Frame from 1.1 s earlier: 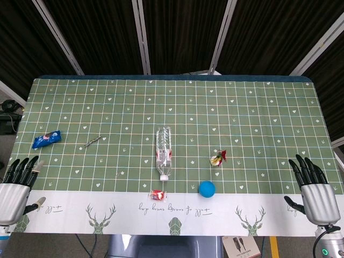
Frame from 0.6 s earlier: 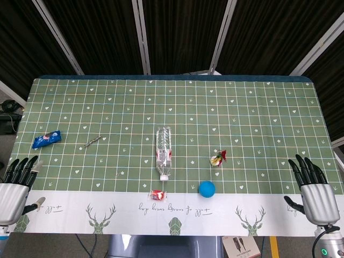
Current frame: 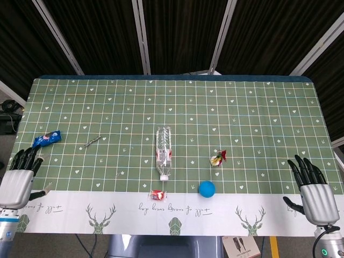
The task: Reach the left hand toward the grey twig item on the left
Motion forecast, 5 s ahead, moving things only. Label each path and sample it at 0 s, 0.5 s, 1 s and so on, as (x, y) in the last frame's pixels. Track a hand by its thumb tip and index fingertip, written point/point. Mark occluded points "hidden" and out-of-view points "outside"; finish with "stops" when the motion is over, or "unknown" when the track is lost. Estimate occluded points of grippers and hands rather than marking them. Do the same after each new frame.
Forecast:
grey twig: (92, 141) (92, 141) (92, 141) (92, 141) (92, 141) (92, 141) (92, 141) (92, 141) (96, 140) (107, 140) (118, 145)
left robot hand: (51, 185)/(47, 155) (76, 157)/(72, 135) (94, 142)/(88, 126) (98, 140)/(94, 127) (97, 141)/(94, 131) (96, 142)/(94, 133) (96, 142)/(94, 135) (95, 142)/(94, 137) (99, 141)/(98, 136) (111, 140)/(110, 135) (120, 146)/(119, 141)

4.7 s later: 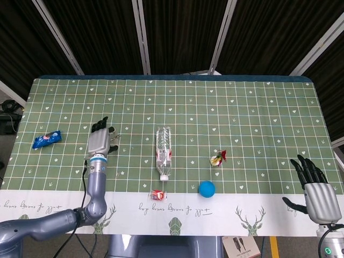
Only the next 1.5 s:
grey twig: (113, 139) (121, 148) (118, 162) (119, 168)
left robot hand: (117, 140)/(116, 135) (121, 150)/(121, 146) (118, 164)/(119, 160) (119, 169)/(119, 165)

